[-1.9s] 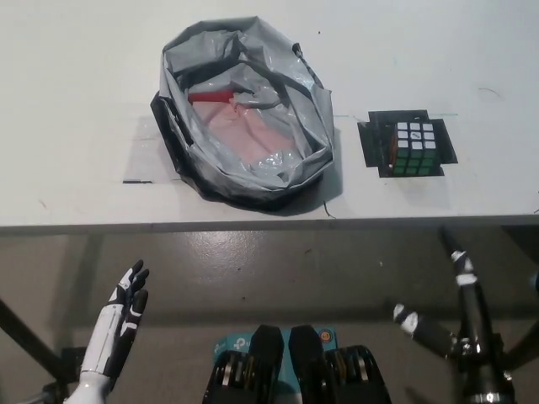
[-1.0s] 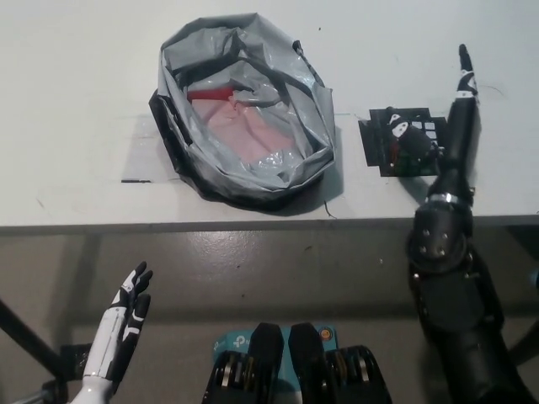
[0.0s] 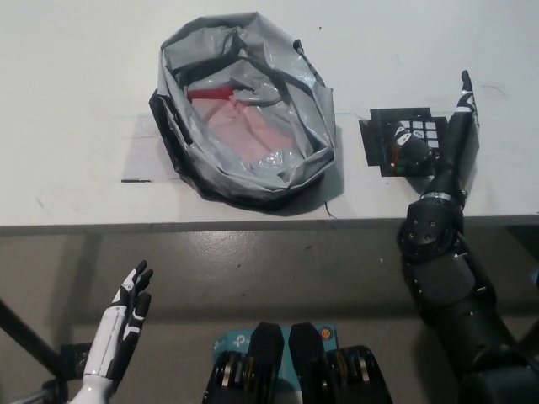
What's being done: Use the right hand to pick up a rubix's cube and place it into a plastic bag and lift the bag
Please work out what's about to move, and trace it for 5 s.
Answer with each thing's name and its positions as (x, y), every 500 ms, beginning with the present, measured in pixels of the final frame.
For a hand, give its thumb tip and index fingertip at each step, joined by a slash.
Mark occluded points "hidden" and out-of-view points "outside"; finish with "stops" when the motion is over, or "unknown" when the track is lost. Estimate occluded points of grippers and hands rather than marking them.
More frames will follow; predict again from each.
Rubik's cube: (414, 147) (414, 147) (414, 147) (416, 146) (416, 146) (417, 143) (402, 146) (408, 135) (405, 50) (346, 18) (278, 63)
right robot hand: (398, 125)/(465, 72) (382, 99)/(461, 40) (383, 125)/(448, 64) (389, 156)/(451, 102) (389, 156)/(450, 103) (417, 125)/(435, 119) (413, 123)/(428, 118) (424, 114)/(451, 111) (436, 36)/(441, 26) (383, 10)/(389, 4) (291, 34)/(304, 27)

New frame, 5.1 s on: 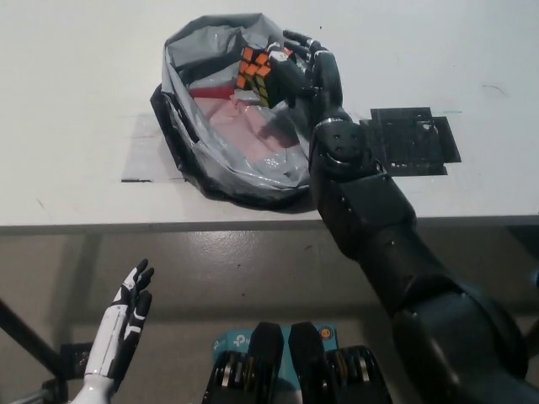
Rubik's cube: (264, 75) (262, 58) (242, 91) (249, 106) (253, 110) (253, 110) (253, 110) (253, 110) (254, 111) (259, 122) (259, 130)
grey plastic bag: (246, 113) (247, 112) (250, 106) (251, 104) (251, 102) (251, 102) (252, 102) (259, 105) (261, 104) (266, 103) (271, 99)
left robot hand: (147, 293)/(146, 260) (149, 289)/(148, 257) (151, 284)/(151, 252) (154, 280)/(154, 249) (155, 281)/(156, 250) (156, 282)/(157, 251) (157, 282)/(158, 251) (157, 282)/(158, 251) (160, 291)/(160, 260) (162, 297)/(162, 265) (165, 304)/(164, 272)
right robot hand: (271, 41)/(286, 33) (254, 26)/(301, 1) (230, 18)/(298, 0) (261, 16)/(335, 0) (313, 67)/(362, 2) (294, 81)/(340, 9) (282, 80)/(330, 12) (300, 133)/(340, 72) (327, 111)/(347, 74) (332, 58)/(348, 35) (340, 30)/(359, 15)

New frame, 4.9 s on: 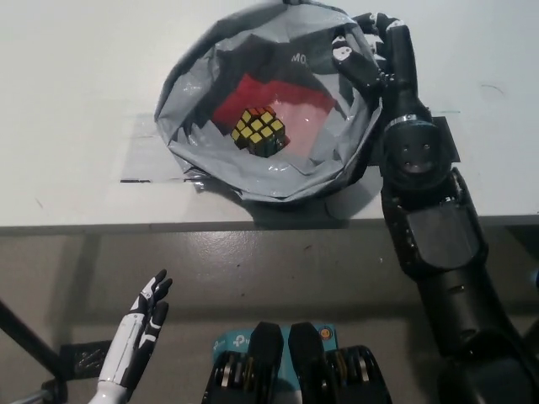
Rubik's cube: (259, 131) (257, 126) hidden hidden hidden hidden hidden (224, 136) (229, 139) stops
grey plastic bag: (269, 102) (275, 90) (268, 52) (211, 11) (186, 25) (219, 93) (220, 96) (232, 100) (254, 106) (265, 109) (265, 109)
left robot hand: (165, 303)/(164, 271) (163, 309)/(164, 277) (163, 310)/(164, 279) (163, 313)/(163, 282) (163, 319)/(162, 288) (163, 319)/(163, 287) (168, 316)/(165, 283) (168, 319)/(165, 286) (165, 324)/(163, 292) (163, 323)/(161, 290) (169, 294)/(165, 261)
right robot hand: (338, 33)/(354, 19) (351, 21)/(380, 0) outside outside outside (273, 0)/(295, 0) (264, 3)/(298, 0) (262, 17)/(305, 0) (285, 28)/(324, 0) outside outside

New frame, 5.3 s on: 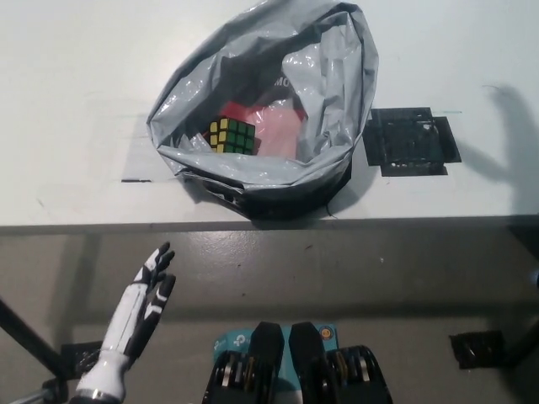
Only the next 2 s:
left robot hand: (172, 276)/(168, 243) (172, 236)/(168, 204) (156, 228)/(149, 196) (156, 260)/(145, 227) (158, 277)/(143, 244)
right robot hand: outside (468, 106)/(534, 25) (412, 255)/(491, 149) (383, 312)/(434, 226) (372, 336)/(416, 250)

